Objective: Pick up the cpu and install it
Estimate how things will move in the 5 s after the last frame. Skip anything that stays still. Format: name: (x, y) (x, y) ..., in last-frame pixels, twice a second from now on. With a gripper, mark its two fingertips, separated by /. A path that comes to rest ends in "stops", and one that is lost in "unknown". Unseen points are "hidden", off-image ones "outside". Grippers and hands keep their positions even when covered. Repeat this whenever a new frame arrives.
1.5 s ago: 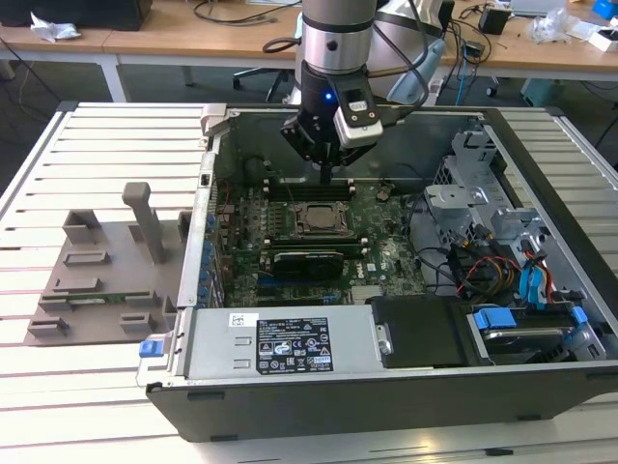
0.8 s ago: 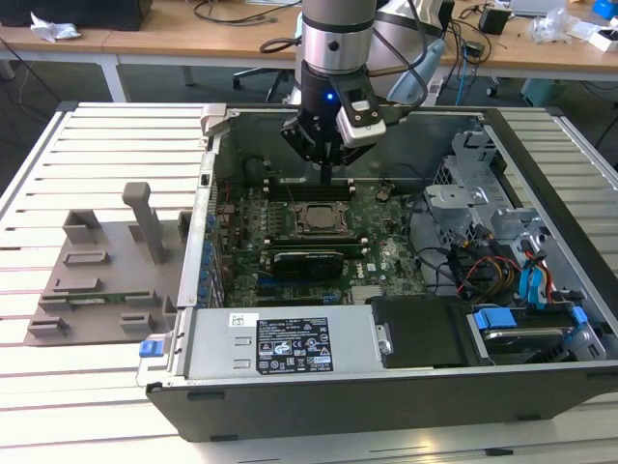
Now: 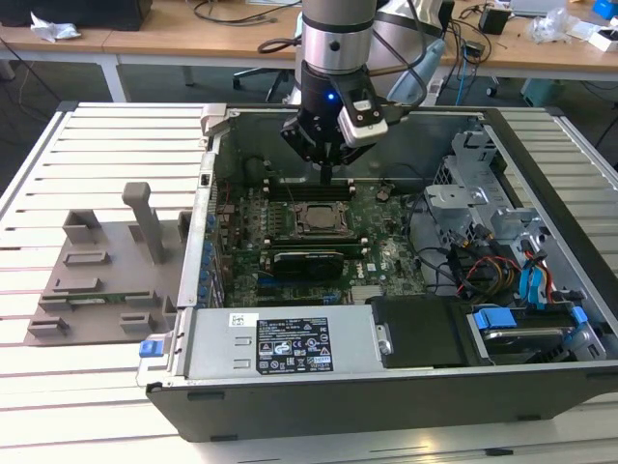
gripper: (326, 183)/(326, 183) (326, 183)/(326, 183) (326, 183)/(326, 183) (326, 183)/(326, 183) (326, 183)/(326, 183) (326, 183)/(326, 183) (326, 183)/(326, 183) (326, 183)/(325, 183) (322, 183)/(321, 183) (317, 183)/(316, 183) (310, 183)/(309, 183)

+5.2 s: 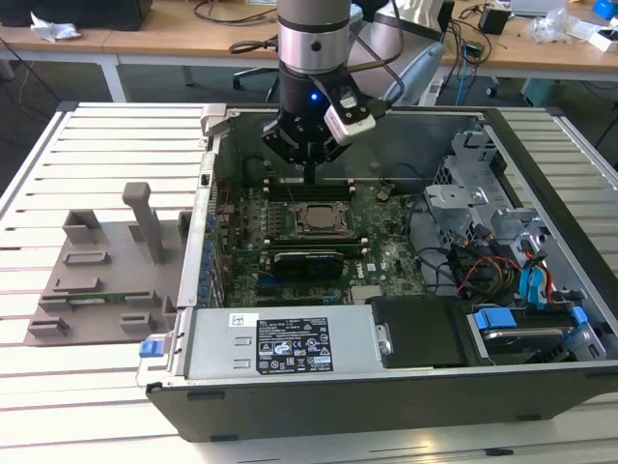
gripper: (307, 183)/(307, 183) (301, 183)/(301, 183) (296, 183)/(295, 183) (292, 183)/(292, 183) (289, 183)/(289, 183) (287, 183)/(287, 183) (285, 183)/(285, 183) (283, 183)/(283, 183) (281, 183)/(281, 183) (277, 183)/(277, 183) (275, 184)/(274, 184)

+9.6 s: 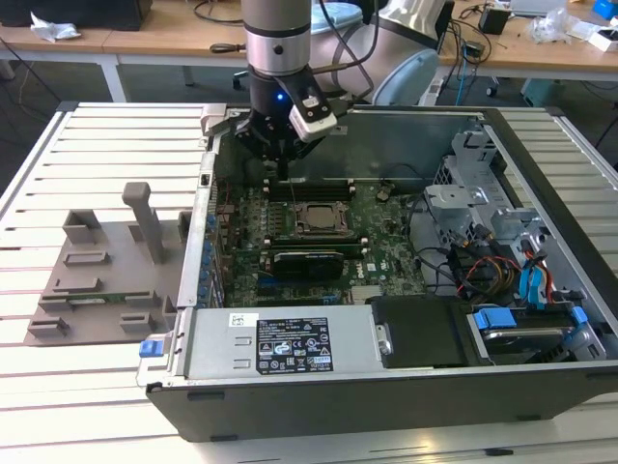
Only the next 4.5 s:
metal CPU socket lever: (293, 191) (295, 191) (306, 192) (315, 193) stops
gripper: (283, 179)/(283, 179) (289, 180)/(289, 180) (295, 180)/(294, 180) (298, 181)/(297, 181) (300, 184)/(300, 184) (300, 186)/(300, 186) (302, 190)/(301, 190) (304, 194)/(304, 194) (309, 196)/(309, 196) (315, 198)/(314, 198)

